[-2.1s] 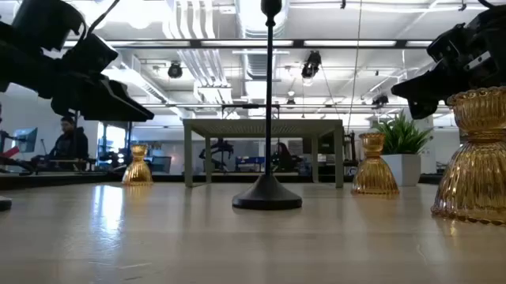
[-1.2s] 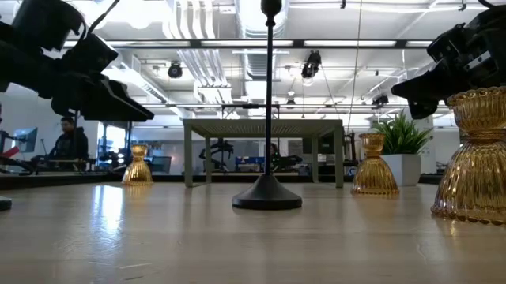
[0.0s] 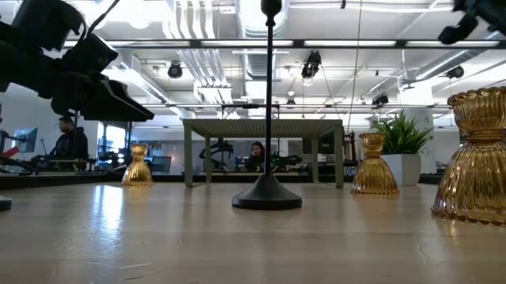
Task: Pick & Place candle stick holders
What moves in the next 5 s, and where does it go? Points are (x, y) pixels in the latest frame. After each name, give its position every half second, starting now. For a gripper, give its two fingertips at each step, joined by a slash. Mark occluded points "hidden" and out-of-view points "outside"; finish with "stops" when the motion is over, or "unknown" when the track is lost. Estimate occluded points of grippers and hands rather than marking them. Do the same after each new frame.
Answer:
tall black candlestick holder: (268, 104) (268, 104) (268, 104) (268, 104) (268, 104) (268, 104) (268, 104) (268, 104) (268, 94) (273, 53) (286, 37)
robot's left gripper: (152, 116)/(147, 118) (153, 113)/(151, 114) (127, 73)/(142, 63) (124, 62)/(137, 47) (128, 50)/(138, 33) (137, 72)/(147, 57) (137, 76)/(148, 62) (137, 76)/(148, 63) (137, 79)/(148, 66) stops
robot's right gripper: outside outside outside outside outside (332, 35)/(332, 35) (313, 66)/(313, 75) (265, 62)/(266, 80) (253, 52)/(253, 53) (269, 14)/(269, 15) (286, 0)/(286, 1)

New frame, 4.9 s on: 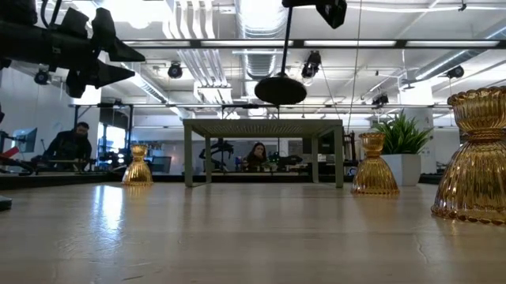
tall black candlestick holder: (285, 38) (290, 34) (294, 31) (297, 32) (295, 51) (298, 69) (299, 82) (301, 84) stops
robot's right gripper: (285, 2)/(285, 3) outside outside (295, 6)/(295, 7) (291, 35)/(291, 36) (294, 58)/(294, 58) (293, 73)/(294, 73) (296, 76)/(296, 76) (294, 79)/(294, 80) (293, 80)/(294, 81) (292, 78)/(297, 82)

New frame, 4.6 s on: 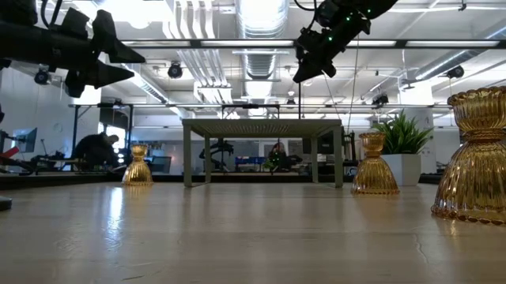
robot's right gripper: (293, 81)/(295, 82) (292, 76)/(298, 81) (300, 73)/(308, 79) (341, 49)/(347, 56) outside/(358, 8) outside outside outside outside outside outside

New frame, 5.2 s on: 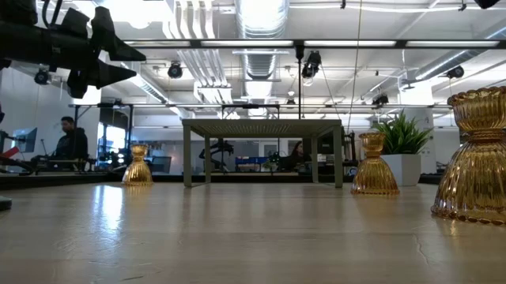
short black candlestick holder: hidden hidden hidden (498, 52) (368, 31) (312, 32) (275, 38) (260, 41) stops
robot's left gripper: (138, 80)/(149, 67) (138, 80)/(149, 67) (138, 80)/(149, 67) (145, 64)/(153, 47) (157, 33)/(160, 14) (174, 29)/(173, 7) (220, 34)/(218, 9) (265, 35)/(265, 11) (282, 40)/(282, 18) (283, 24)/(283, 22) (283, 23)/(283, 22)
robot's right gripper: outside outside outside outside outside outside (288, 4)/(288, 4) stops

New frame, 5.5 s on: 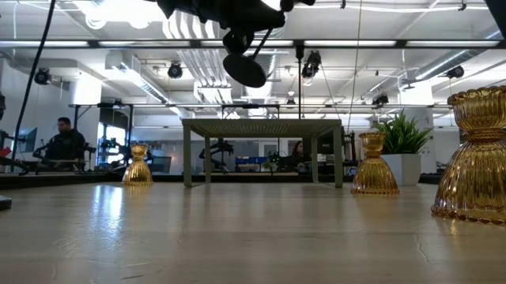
short black candlestick holder: (260, 41) (260, 40) (265, 36) (267, 46) (271, 68) (272, 84) (271, 91) (272, 95) stops
robot's left gripper: (283, 22)/(283, 21) (283, 25)/(283, 24) (284, 15)/(284, 14) (273, 27)/(273, 26) (279, 56)/(279, 55) (275, 72)/(276, 72) (274, 80)/(275, 79) (276, 86)/(276, 85) (275, 89)/(276, 89) stops
robot's right gripper: outside/(289, 8) outside/(298, 8) outside outside/(380, 4) (365, 34)/(378, 43) (377, 66)/(391, 75) (380, 78)/(394, 86) stops

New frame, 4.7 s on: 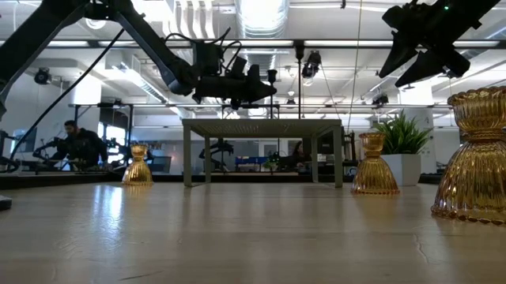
robot's left gripper: (275, 91)/(277, 90) (275, 92)/(277, 90) (273, 95)/(278, 91) (272, 96)/(279, 89) (263, 94)/(270, 87) (228, 68)/(232, 58) (169, 26)/(169, 10) (102, 22)/(96, 1) (81, 50)/(74, 29) (96, 48)/(87, 31) (94, 45)/(90, 39)
robot's right gripper: (380, 78)/(394, 86) (380, 78)/(394, 86) (380, 78)/(394, 86) (380, 78)/(394, 86) (380, 78)/(394, 86) (377, 62)/(384, 74) (391, 43)/(393, 52) stops

